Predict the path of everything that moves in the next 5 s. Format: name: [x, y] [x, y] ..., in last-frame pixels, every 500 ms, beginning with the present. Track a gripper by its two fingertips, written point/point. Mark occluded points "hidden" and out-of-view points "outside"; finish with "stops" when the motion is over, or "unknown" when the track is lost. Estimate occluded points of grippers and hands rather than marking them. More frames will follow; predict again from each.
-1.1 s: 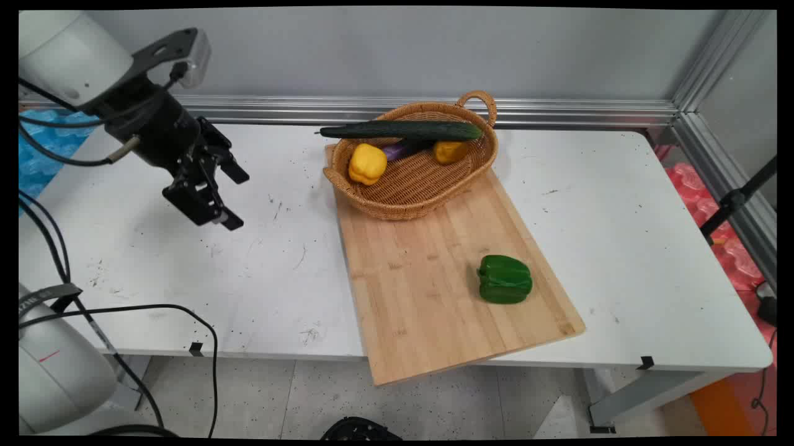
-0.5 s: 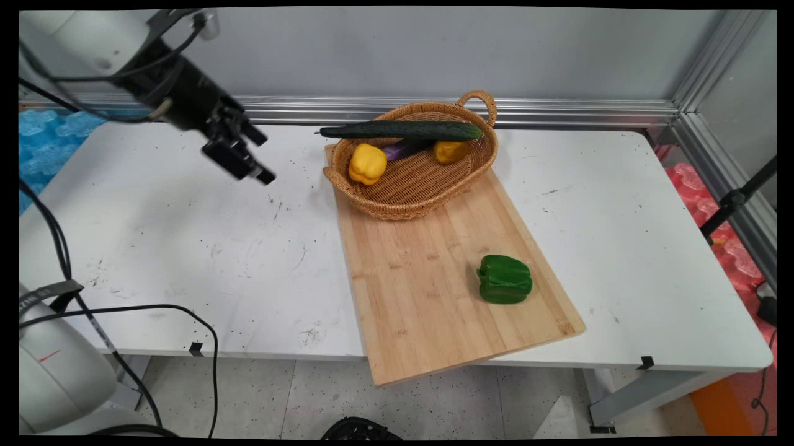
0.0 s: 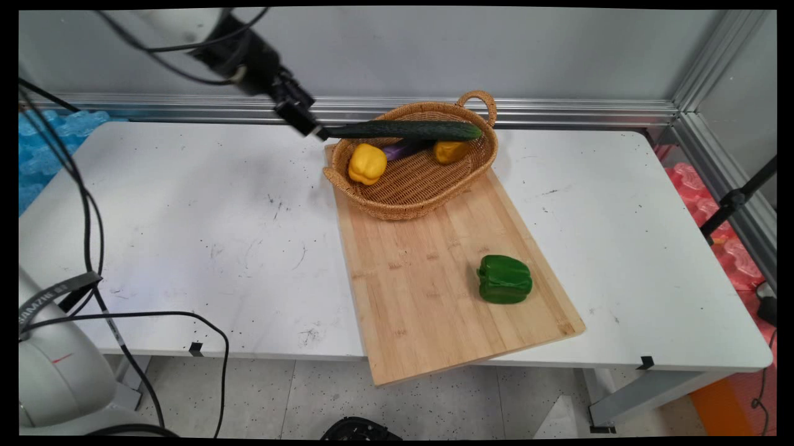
long green cucumber: [406, 130] [406, 130] [406, 130] [406, 130] [406, 125] [406, 108] [408, 115] [411, 124] [418, 169] [424, 205] [427, 227]
robot gripper: [325, 135]/[310, 104] [362, 120]/[348, 92] [389, 124]/[378, 98] [402, 136]/[396, 114] [405, 133]/[401, 119] [406, 116]/[402, 102] [410, 124]/[406, 107] [415, 134]/[410, 114] [429, 181]/[420, 158] [437, 215]/[429, 195] [441, 238]/[432, 216]

